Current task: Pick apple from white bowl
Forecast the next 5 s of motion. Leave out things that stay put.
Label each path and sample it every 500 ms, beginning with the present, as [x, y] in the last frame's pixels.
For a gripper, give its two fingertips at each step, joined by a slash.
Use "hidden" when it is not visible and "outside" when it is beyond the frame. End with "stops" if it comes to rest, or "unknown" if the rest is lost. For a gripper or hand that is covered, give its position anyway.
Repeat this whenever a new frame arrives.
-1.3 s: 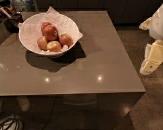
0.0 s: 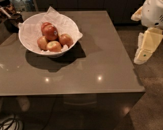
robot gripper: [137, 63]/[132, 18] [117, 53]/[112, 12] [106, 48]/[102, 7] [97, 43]/[94, 3] [82, 33]/[81, 0] [78, 32]/[77, 0] [67, 27]/[67, 0] [67, 27]/[67, 0] [65, 28]/[65, 1] [61, 31]/[62, 3] [58, 34]/[58, 5]

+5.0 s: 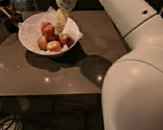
red apple with sticker: [51, 32] [51, 32] [51, 32] [51, 32] [51, 32] [51, 32] [51, 32] [51, 32] [51, 32] [49, 28] [47, 23]
robot gripper: [58, 34]/[58, 5] [55, 33]/[55, 8] [53, 34]/[53, 10] [51, 35]/[51, 11] [51, 36]/[51, 13] [51, 37]/[52, 16] [52, 39]/[52, 22] [52, 39]/[53, 26] [52, 39]/[53, 26] [51, 35]/[51, 21] [50, 31]/[50, 16]

